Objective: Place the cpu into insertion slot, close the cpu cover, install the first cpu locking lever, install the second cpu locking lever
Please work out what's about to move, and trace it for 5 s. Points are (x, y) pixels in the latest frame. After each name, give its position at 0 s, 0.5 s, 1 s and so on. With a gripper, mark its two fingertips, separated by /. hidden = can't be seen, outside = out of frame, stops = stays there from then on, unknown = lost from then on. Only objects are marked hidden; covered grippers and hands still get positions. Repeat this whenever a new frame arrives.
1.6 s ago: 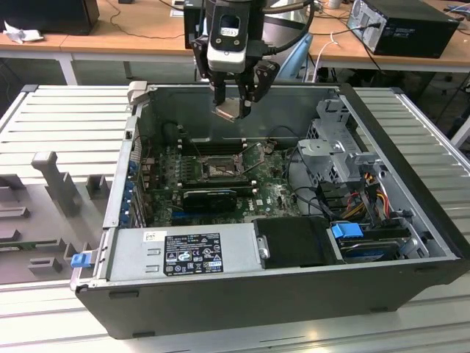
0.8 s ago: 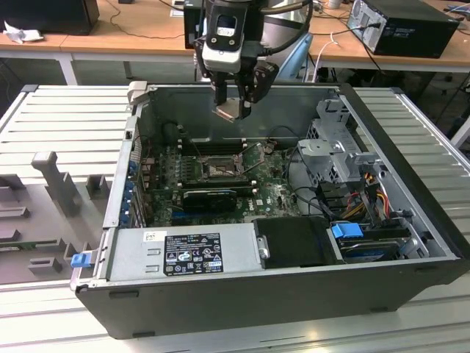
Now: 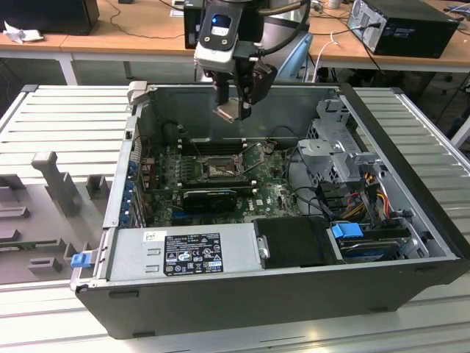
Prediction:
square silver CPU: (232, 110) (232, 112) (233, 114) (233, 115) (233, 117) (234, 118) (234, 120) (235, 121) (235, 125) (235, 128) (235, 131)
gripper: (243, 119)/(224, 107) (242, 120)/(226, 107) (242, 123)/(227, 109) (242, 125)/(227, 112) (241, 127)/(228, 113) (240, 129)/(230, 114) (240, 130)/(231, 114) (238, 132)/(233, 116) (237, 134)/(234, 118) (237, 139)/(234, 123) (236, 143)/(233, 127)

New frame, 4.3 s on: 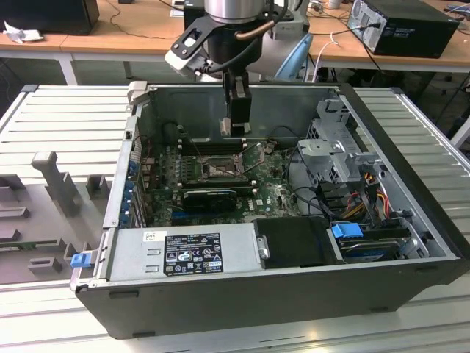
square silver CPU: (235, 126) (235, 129) (234, 132) (234, 135) (234, 136) (234, 138) (233, 140) (233, 144) (231, 147) (229, 149) (227, 152)
gripper: (237, 137)/(234, 121) (237, 141)/(233, 125) (236, 145)/(233, 129) (236, 146)/(233, 130) (236, 148)/(233, 132) (236, 150)/(233, 134) (235, 152)/(232, 136) (234, 155)/(232, 139) (234, 159)/(231, 142) (233, 160)/(229, 144) (229, 162)/(225, 146)

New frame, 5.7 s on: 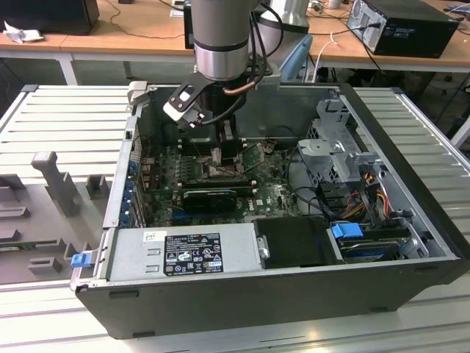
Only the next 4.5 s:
square silver CPU: (225, 155) (224, 157) (223, 159) (222, 160) (222, 161) (222, 162) (221, 163) stops
metal CPU socket cover: (251, 157) (251, 157) (251, 157) (251, 157) (251, 157) (251, 157) (251, 157) (250, 156) (247, 155) (242, 153)
gripper: (227, 166)/(224, 150) (226, 168)/(223, 153) (224, 169)/(221, 154) (223, 170)/(220, 155) (222, 172)/(220, 157) (222, 174)/(220, 159) (221, 175)/(219, 160) stops

